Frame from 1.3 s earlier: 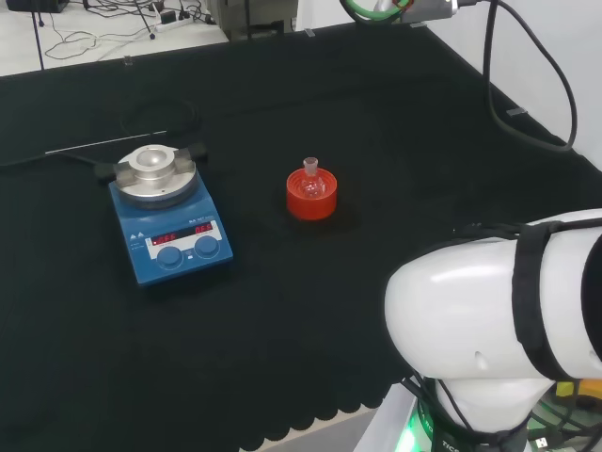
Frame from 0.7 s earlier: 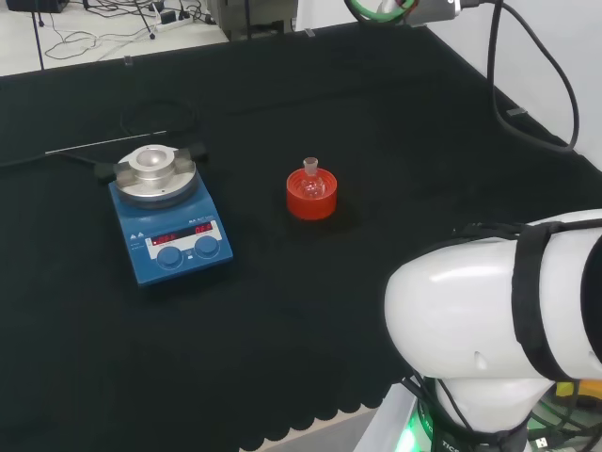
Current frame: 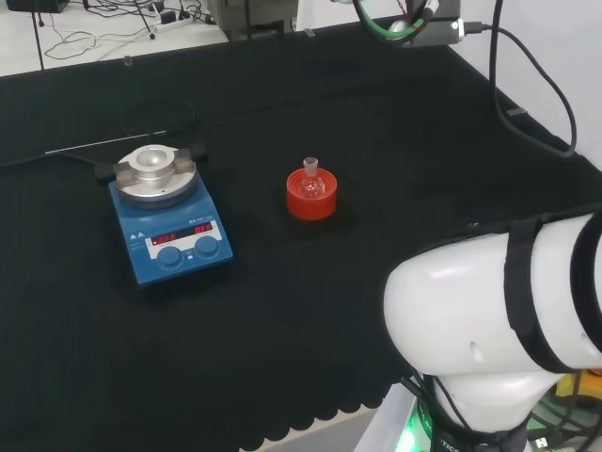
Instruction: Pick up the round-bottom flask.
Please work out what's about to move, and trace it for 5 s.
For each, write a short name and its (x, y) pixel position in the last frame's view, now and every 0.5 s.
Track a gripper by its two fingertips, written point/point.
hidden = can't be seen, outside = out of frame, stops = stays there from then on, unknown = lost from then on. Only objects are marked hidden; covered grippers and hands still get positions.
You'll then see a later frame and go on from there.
robot gripper: outside (325, 19)/(344, 2) (324, 67)/(341, 44) (321, 104)/(338, 76) (317, 130)/(332, 99) (311, 157)/(327, 122) (309, 167)/(325, 131) (309, 172)/(321, 136) (308, 175)/(319, 139) stops

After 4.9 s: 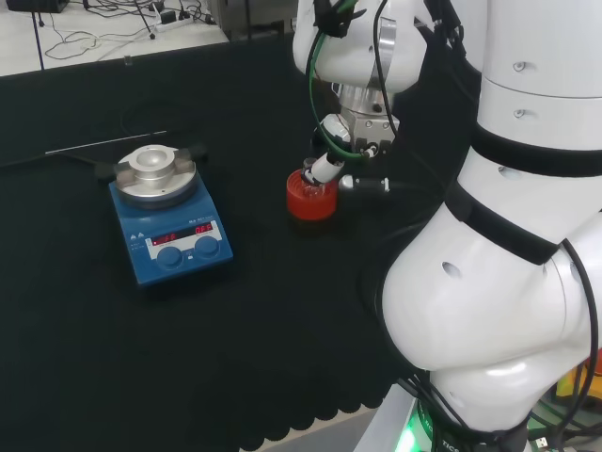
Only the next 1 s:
robot gripper: (308, 177)/(317, 142) (306, 178)/(314, 147) (303, 177)/(310, 153)

